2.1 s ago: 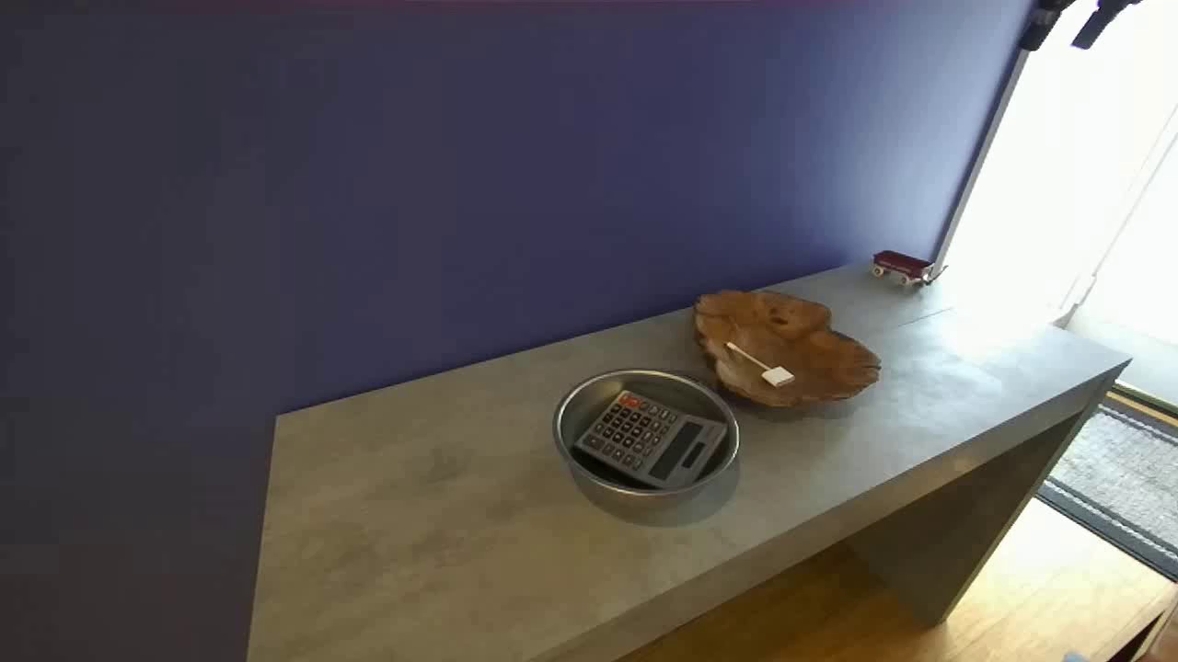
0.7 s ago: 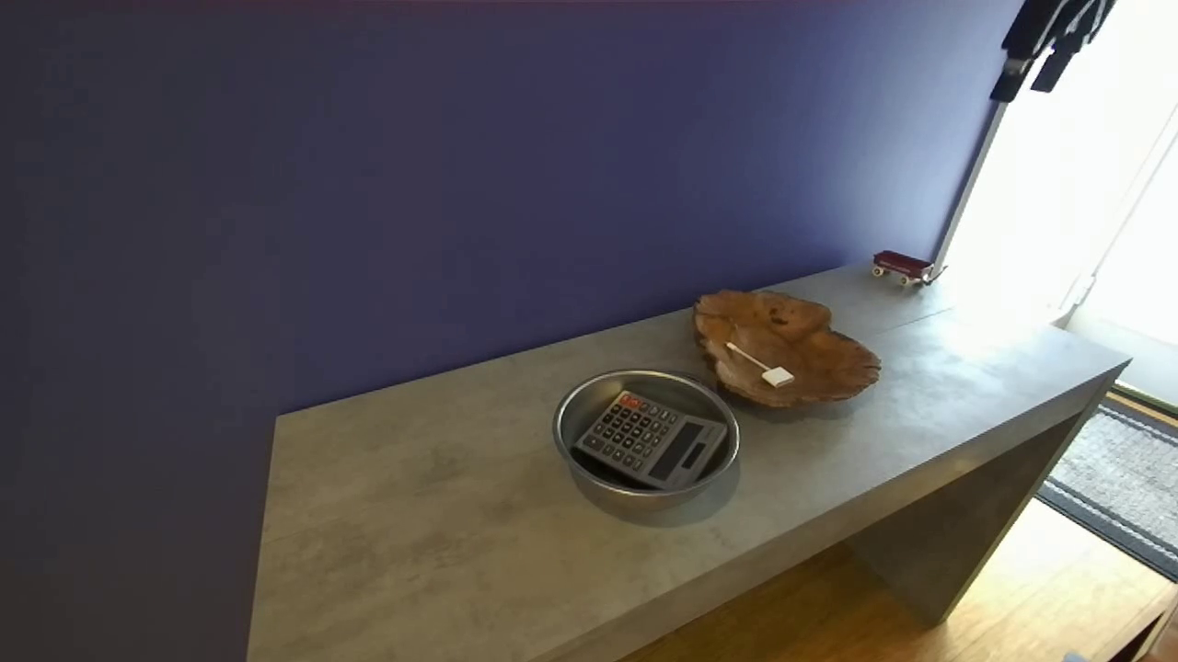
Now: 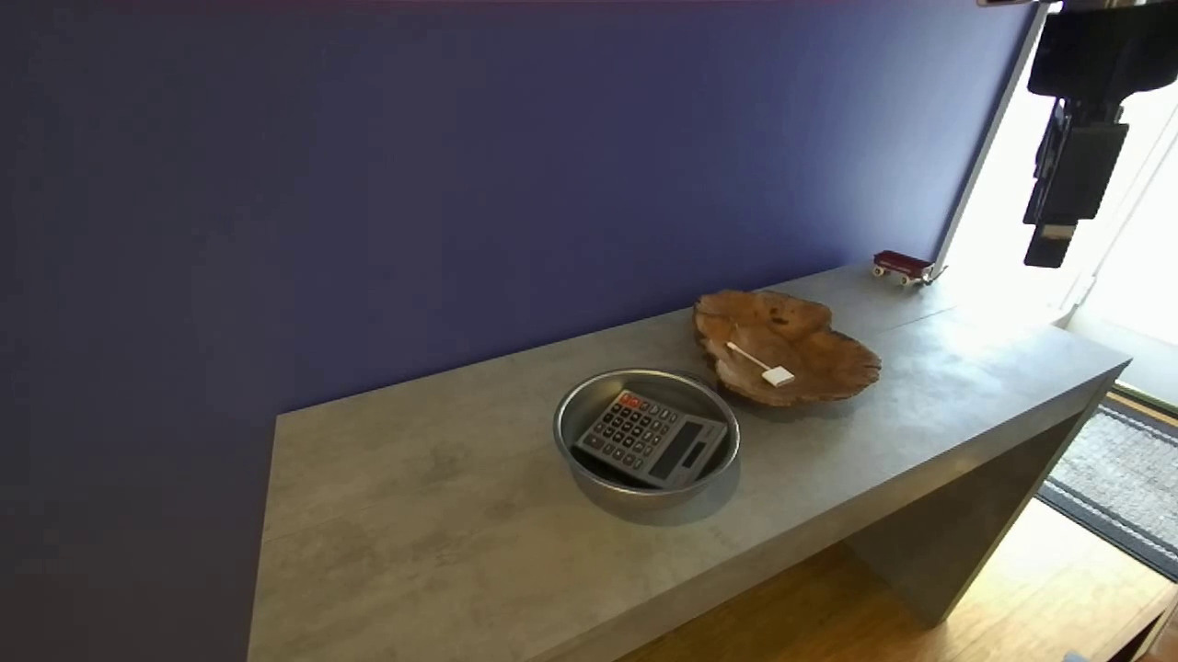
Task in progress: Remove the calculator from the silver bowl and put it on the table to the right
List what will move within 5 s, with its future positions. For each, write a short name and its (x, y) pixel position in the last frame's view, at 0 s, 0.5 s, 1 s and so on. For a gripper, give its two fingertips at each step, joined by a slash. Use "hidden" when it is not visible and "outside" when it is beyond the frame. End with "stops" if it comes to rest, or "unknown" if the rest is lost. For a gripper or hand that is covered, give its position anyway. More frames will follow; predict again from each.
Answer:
grey calculator: (650, 440) (650, 440) (650, 440) (650, 440) (650, 440) (650, 440) (650, 440) (649, 440) (644, 443) (637, 439) (598, 438)
silver bowl: (646, 440) (646, 440) (646, 440) (646, 440) (646, 440) (646, 440) (646, 440) (646, 440) (640, 441) (632, 440) (600, 444)
gripper: (1034, 222)/(1035, 261) (1006, 291)/(985, 329) (919, 374)/(882, 412) (894, 384)/(841, 414) (743, 403)/(673, 410) (689, 387)/(623, 395) (686, 400)/(641, 416) (686, 415)/(647, 435) (678, 422)/(636, 443) (681, 443)/(643, 454) (626, 414)/(613, 412)

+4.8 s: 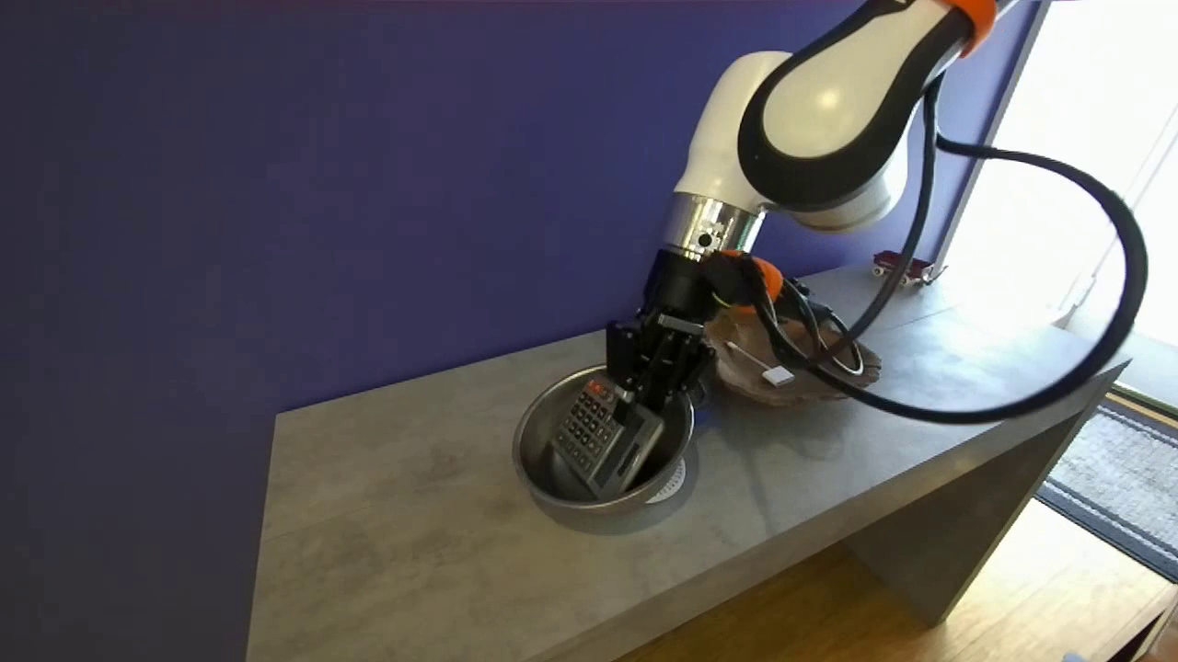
grey calculator: (606, 436) (587, 441) (571, 377) (646, 279) (704, 256) (760, 240) (857, 224) (891, 224) (915, 229) (918, 233) (899, 248)
gripper: (644, 424)/(620, 423) (623, 416)/(611, 414) (612, 352)/(600, 346) (686, 259)/(676, 250) (753, 243)/(745, 233) (768, 243)/(761, 233) (895, 221)/(890, 211) (931, 224)/(927, 213) (952, 233)/(950, 223) (957, 237)/(955, 228) (934, 251)/(931, 243)

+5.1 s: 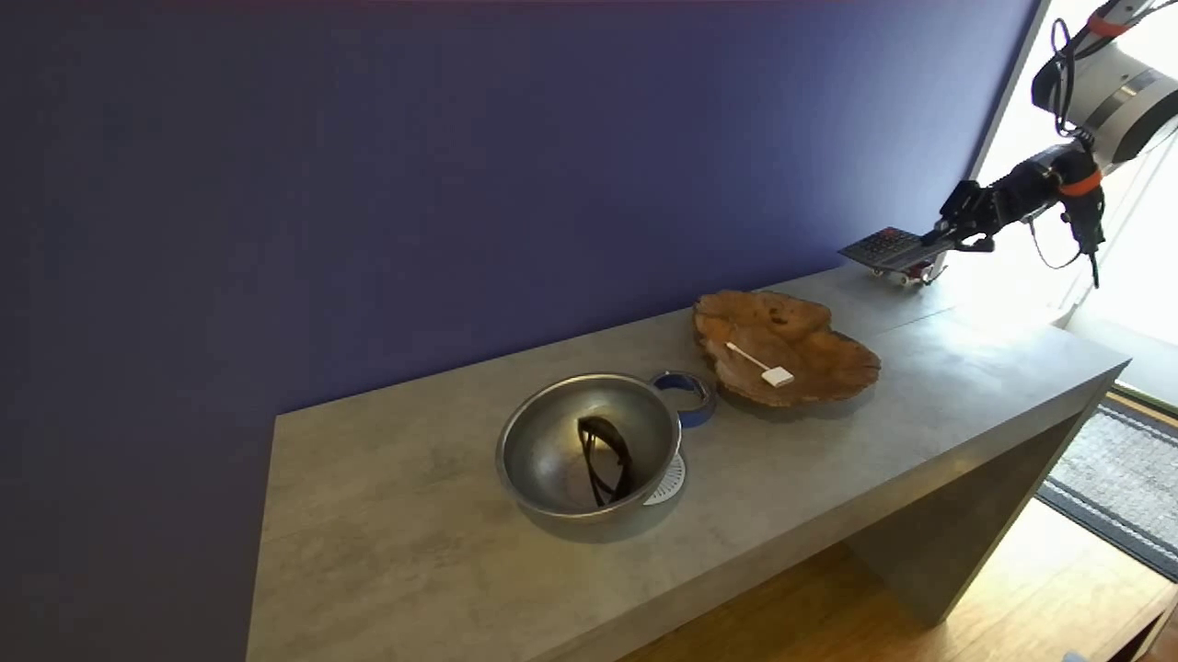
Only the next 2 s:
grey calculator: (896, 250) (884, 266) (872, 281) (869, 287) (867, 291)
gripper: (930, 253)/(927, 245) (914, 274)/(911, 266) (896, 291)/(892, 284) (906, 289)/(894, 269) (941, 267)/(926, 227)

